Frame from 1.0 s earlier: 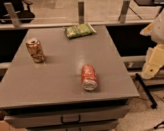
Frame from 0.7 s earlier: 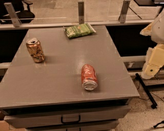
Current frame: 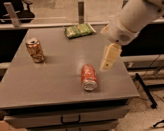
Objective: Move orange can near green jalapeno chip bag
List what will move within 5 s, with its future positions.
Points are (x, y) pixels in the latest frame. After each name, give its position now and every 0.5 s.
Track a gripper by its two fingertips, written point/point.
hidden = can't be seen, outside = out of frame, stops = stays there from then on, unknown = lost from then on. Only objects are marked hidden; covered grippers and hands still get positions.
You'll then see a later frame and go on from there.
orange can: (36, 50) (36, 50) (36, 50) (36, 50) (36, 50) (35, 51) (36, 49) (40, 46) (48, 39) (52, 36) (64, 28)
robot gripper: (103, 71)/(101, 32) (77, 66)/(76, 28) (73, 66)/(74, 29) (51, 68)/(55, 33) (33, 67)/(40, 35) (26, 62)/(34, 38) (27, 56)/(34, 39) (32, 49)/(38, 37) (39, 42)/(46, 30) (44, 39)/(51, 27) (57, 31)/(63, 18)

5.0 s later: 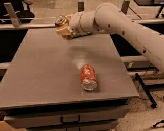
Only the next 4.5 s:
orange can: (64, 28) (77, 23) (86, 23) (92, 25) (92, 26) (90, 28) (88, 29) (82, 36) stops
robot gripper: (57, 31)/(63, 18) (70, 27)/(77, 15) (79, 26)/(86, 15) (85, 27)/(92, 17) (86, 29)/(95, 18) (84, 31)/(96, 18) (83, 33)/(97, 18) (83, 34)/(104, 14) (86, 33)/(108, 11) (91, 25)/(111, 3)

